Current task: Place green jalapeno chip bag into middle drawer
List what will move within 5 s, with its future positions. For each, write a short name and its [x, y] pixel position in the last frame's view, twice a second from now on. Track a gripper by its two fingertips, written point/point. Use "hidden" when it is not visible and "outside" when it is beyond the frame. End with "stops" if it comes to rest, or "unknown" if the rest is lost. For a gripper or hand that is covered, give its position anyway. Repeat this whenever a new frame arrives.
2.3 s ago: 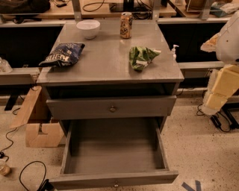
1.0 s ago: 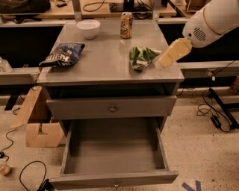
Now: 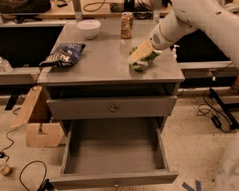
green jalapeno chip bag: [143, 58] [140, 57] [137, 55] [135, 54] [136, 50] [143, 45] [161, 48] [159, 76] [157, 103] [153, 106] [142, 119]
robot gripper with yellow fingers: [129, 62]/[132, 57] [132, 62]/[133, 58] [134, 62]/[135, 58] [136, 62]/[136, 59] [139, 58]/[139, 54] [147, 52]/[147, 48] [165, 56]/[165, 52] [165, 84]/[164, 79] [164, 112]/[163, 107] [159, 116]/[159, 111] [148, 128]/[148, 124]

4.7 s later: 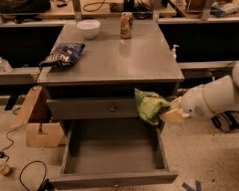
green jalapeno chip bag: [152, 107] [138, 123] [126, 137] [125, 140] [127, 141] [124, 146] [119, 160] stops
robot gripper with yellow fingers: [158, 117]/[158, 112] [143, 132]/[143, 128] [130, 144]/[130, 141] [128, 147]/[128, 144] [129, 148]/[129, 144] [127, 150]/[127, 145] [124, 154]/[125, 146] [124, 158]/[127, 146] [128, 161]/[131, 150] [135, 161]/[138, 152] [146, 156]/[149, 147]

